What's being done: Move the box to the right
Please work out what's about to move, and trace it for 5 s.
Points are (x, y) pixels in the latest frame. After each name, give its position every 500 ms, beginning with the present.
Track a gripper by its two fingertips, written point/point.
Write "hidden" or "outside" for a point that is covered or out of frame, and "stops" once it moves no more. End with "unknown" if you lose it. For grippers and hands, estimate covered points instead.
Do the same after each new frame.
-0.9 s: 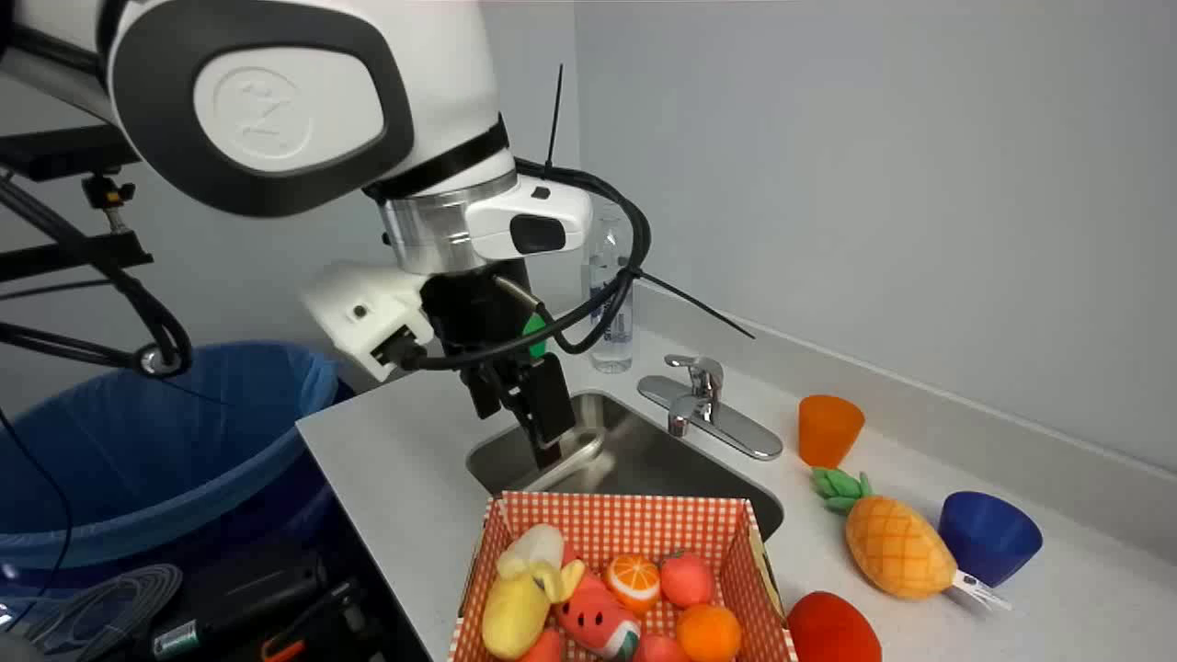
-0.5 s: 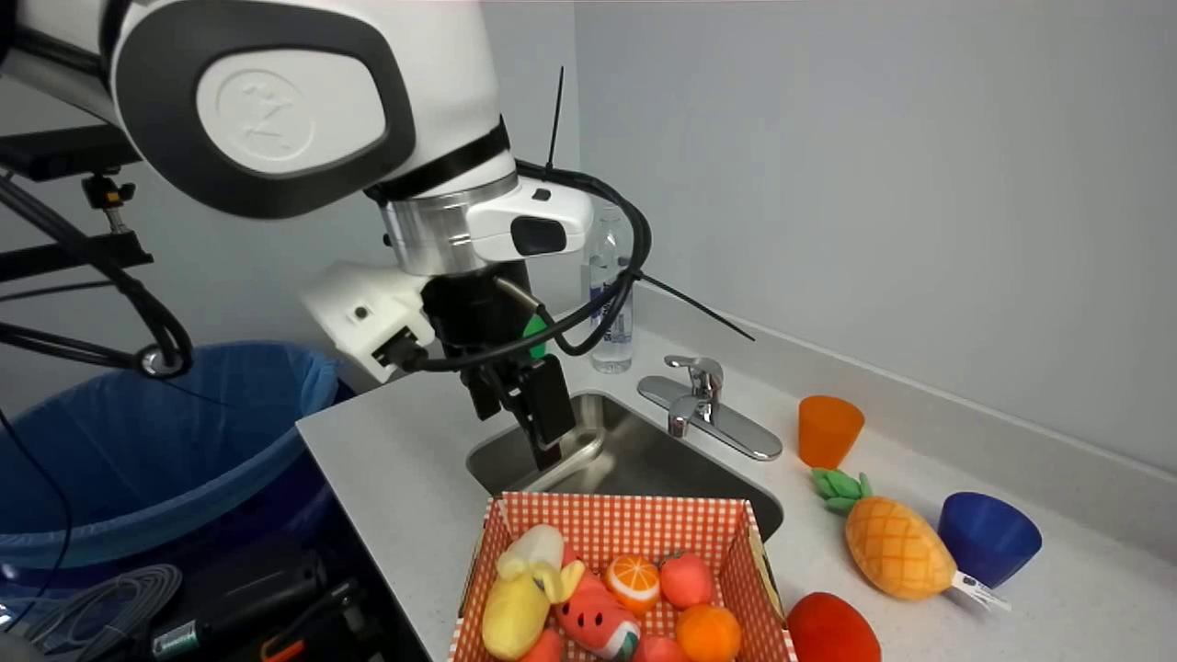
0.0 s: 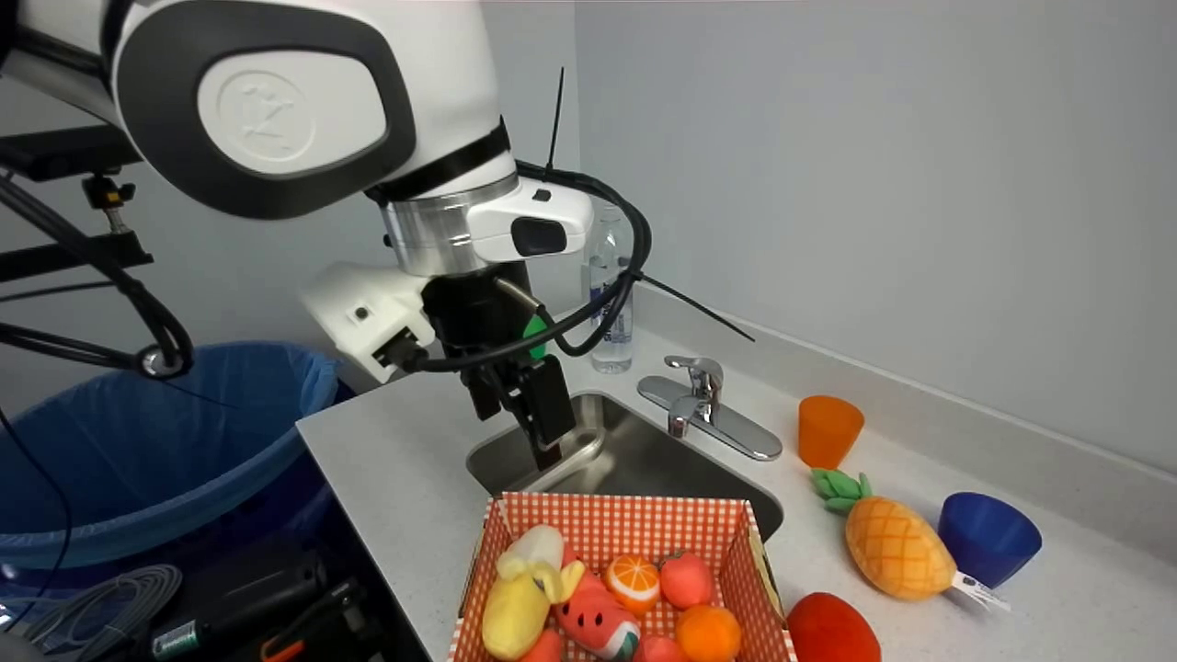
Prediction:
red checkered box of toy fruit: (623, 592) (623, 592) (623, 592) (623, 592) (623, 592) (623, 592) (623, 592) (625, 595) (635, 609) (653, 626) (677, 640)
gripper: (548, 461)/(493, 417) (548, 461)/(493, 417) (556, 451)/(503, 406) (583, 459)/(542, 408) (594, 479)/(555, 431) (576, 471)/(528, 434) (557, 482)/(515, 452) (528, 497)/(514, 486) (535, 509)/(534, 509) (554, 548)/(554, 548) (566, 584)/(566, 583)

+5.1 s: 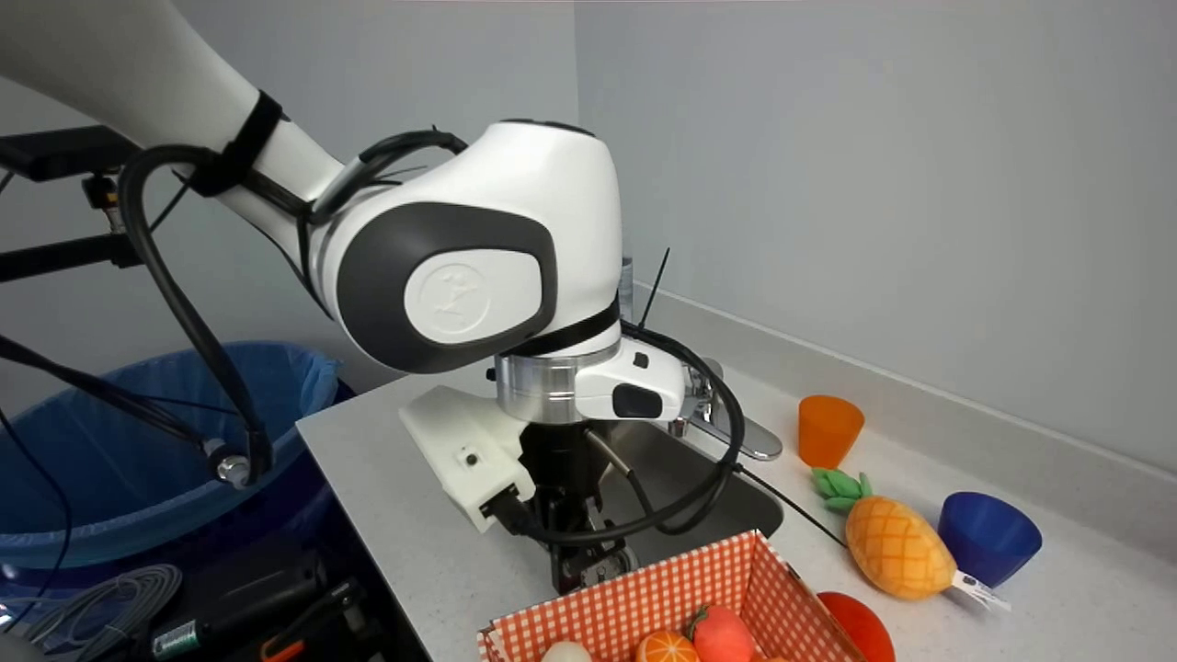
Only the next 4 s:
red checkered box of toy fruit: (680, 642) (684, 645) (684, 645) (684, 645) (684, 645) (687, 646) (716, 650) (765, 656) (783, 658)
gripper: (568, 586)/(567, 586) (574, 599)/(573, 598) (563, 593)/(562, 592) (527, 567)/(527, 566) (524, 564)/(523, 564) (541, 594)/(541, 594) (568, 654)/(567, 653) outside outside

